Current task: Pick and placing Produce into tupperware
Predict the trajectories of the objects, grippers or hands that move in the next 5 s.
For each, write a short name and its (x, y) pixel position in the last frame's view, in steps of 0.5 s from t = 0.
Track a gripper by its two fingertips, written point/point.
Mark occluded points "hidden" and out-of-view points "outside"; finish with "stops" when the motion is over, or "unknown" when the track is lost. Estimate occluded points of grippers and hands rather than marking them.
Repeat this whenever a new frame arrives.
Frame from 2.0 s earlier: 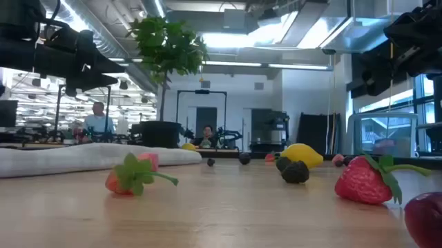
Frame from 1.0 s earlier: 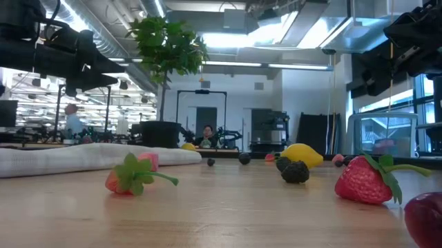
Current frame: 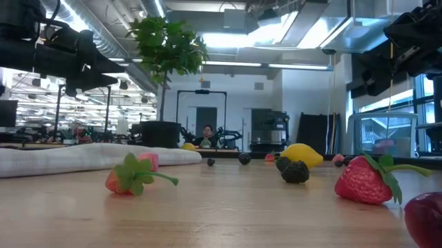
dark round berry: (349, 161) (349, 161) (349, 161) (349, 161) (349, 161) (349, 161) (349, 161) (349, 161) (349, 161) (349, 161) (350, 151)
robot's right gripper: (384, 32)/(356, 57) (384, 32)/(356, 57) (348, 51)/(338, 71) (339, 91)/(344, 103) (330, 86)/(336, 94) (337, 114)/(343, 117) (342, 141)/(351, 140) (342, 155)/(351, 152) (344, 163)/(352, 162) (349, 169)/(353, 168) (353, 164)/(356, 163)

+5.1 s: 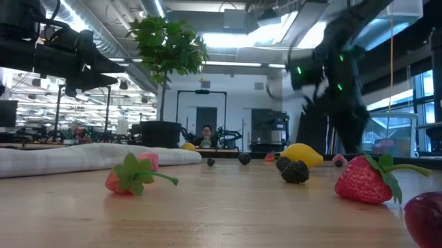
dark round berry: (351, 149) (389, 61) hidden hidden hidden hidden hidden hidden hidden hidden hidden
robot's right gripper: (347, 152)/(351, 152) (391, 62)/(402, 67) outside outside outside outside outside outside outside outside outside

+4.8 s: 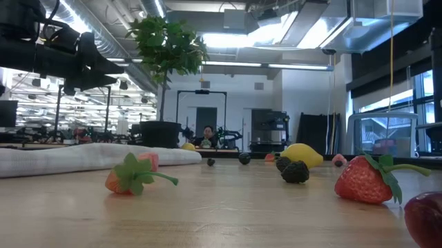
robot's right gripper: outside outside outside outside outside outside outside outside (322, 37)/(330, 40) (310, 99)/(318, 101) (329, 141)/(337, 142)

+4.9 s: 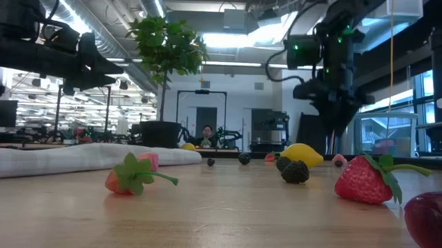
small blueberry: (338, 163) (338, 163) (338, 163) (338, 163) (338, 163) (338, 163) (338, 163) (338, 163) (338, 163) (339, 163) (347, 145)
robot's right gripper: (327, 136)/(336, 137) (330, 143)/(338, 143) (327, 143)/(339, 143) (323, 142)/(338, 143) (327, 157)/(340, 158) (324, 158)/(337, 159) (330, 168)/(343, 168) (335, 169)/(346, 169) (337, 170)/(348, 170) (340, 170)/(345, 170) (335, 147)/(338, 148)

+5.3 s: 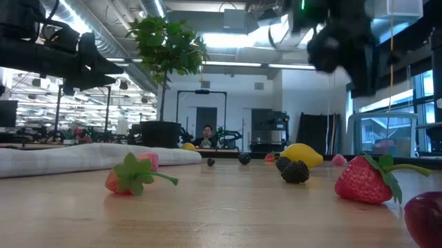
pink fruit piece: (339, 161) (339, 161) (339, 161) (339, 161) (339, 161) (339, 161) (339, 161) (339, 161) (339, 161) (348, 133) (363, 87)
robot's right gripper: (368, 91)/(372, 92) outside outside outside outside (324, 64)/(343, 71) (312, 120)/(330, 122) (321, 150)/(340, 150) (325, 159)/(343, 157) (328, 167)/(339, 166) (328, 134)/(335, 136)

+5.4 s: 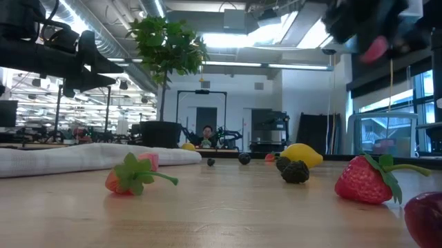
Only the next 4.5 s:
yellow lemon: (301, 156) (301, 156) (301, 156) (301, 156) (301, 156) (301, 156) (301, 156) (303, 156) (305, 149) (369, 35)
robot's right gripper: (366, 51)/(374, 58) outside outside outside (338, 38)/(352, 54) (299, 106)/(313, 110) (296, 146)/(307, 146) (298, 168)/(308, 166) (301, 158)/(310, 158) (363, 36)/(382, 53)

